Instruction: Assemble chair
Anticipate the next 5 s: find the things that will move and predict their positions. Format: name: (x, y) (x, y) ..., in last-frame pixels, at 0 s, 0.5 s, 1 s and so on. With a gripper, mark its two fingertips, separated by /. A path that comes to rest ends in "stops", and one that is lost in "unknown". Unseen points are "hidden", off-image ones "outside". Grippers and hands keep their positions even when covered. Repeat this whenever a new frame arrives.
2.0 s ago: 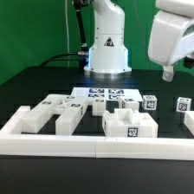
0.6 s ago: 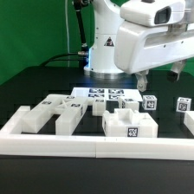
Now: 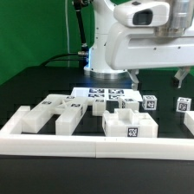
white chair seat: (130, 125) (130, 125) (130, 125) (130, 125) (130, 125) (127, 125) (126, 125) (136, 127) (153, 130) (162, 133) (168, 133)
gripper: (140, 90)/(171, 87) (136, 103)/(168, 102) (136, 106)/(168, 105) (131, 124)/(161, 121) (133, 128)/(156, 126) (144, 127)/(146, 127) (144, 127)/(146, 127) (157, 128)/(158, 128) (177, 135)/(179, 134) (184, 139)/(186, 139) (190, 138)/(192, 138)

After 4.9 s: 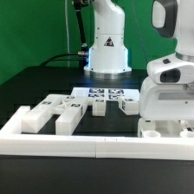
gripper: (190, 138)/(192, 138) (175, 139)/(191, 139) (159, 122)/(192, 122) (150, 107)/(182, 106) (143, 108)/(173, 107) (124, 103)/(151, 101) (121, 101)/(149, 100) (114, 98)/(141, 98) (116, 101)/(142, 101) (119, 105)/(145, 104) (119, 107)/(144, 106)

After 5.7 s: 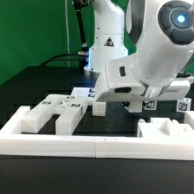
white chair leg: (132, 103) (141, 98) (147, 92) (153, 86) (162, 85) (174, 88) (177, 91) (183, 94) (189, 100) (192, 105) (192, 108)
gripper: (127, 105)/(139, 105) (138, 96)/(150, 96) (139, 97)/(152, 97) (148, 79)/(162, 79) (152, 82)/(166, 82) (167, 82)/(182, 82) (170, 83)/(185, 83) (178, 86)/(192, 86) (183, 90)/outside (186, 94)/outside (191, 96)/outside

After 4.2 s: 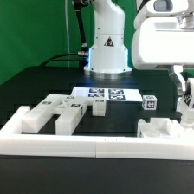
white chair leg: (192, 102) (192, 106) (192, 109) (192, 112) (192, 113) (192, 117) (191, 118) stops
gripper: (188, 93)/outside (189, 95)/outside (192, 97)/outside (189, 101)/outside (189, 102)/outside (188, 107)/outside (188, 108)/outside (180, 109)/outside (176, 107)/outside (176, 94)/outside (175, 102)/outside

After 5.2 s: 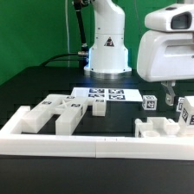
white chair seat: (166, 133) (166, 133) (164, 132) (163, 132) (168, 132) (173, 133) (174, 133) (174, 133) (174, 133) (174, 133) (172, 133)
gripper: (176, 102)/outside (175, 110)/outside (183, 109)/outside (183, 108)/outside (186, 106)/outside outside outside (186, 104)/outside (183, 108)/outside (183, 111)/outside (192, 111)/outside

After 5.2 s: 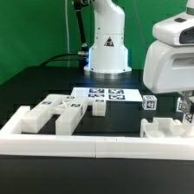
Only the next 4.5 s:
white chair seat: (170, 133) (172, 133) (175, 133) stops
gripper: (192, 111)/outside (191, 111)/outside outside (192, 109)/outside (185, 107)/outside (188, 111)/outside (188, 115)/outside (190, 114)/outside (192, 114)/outside outside

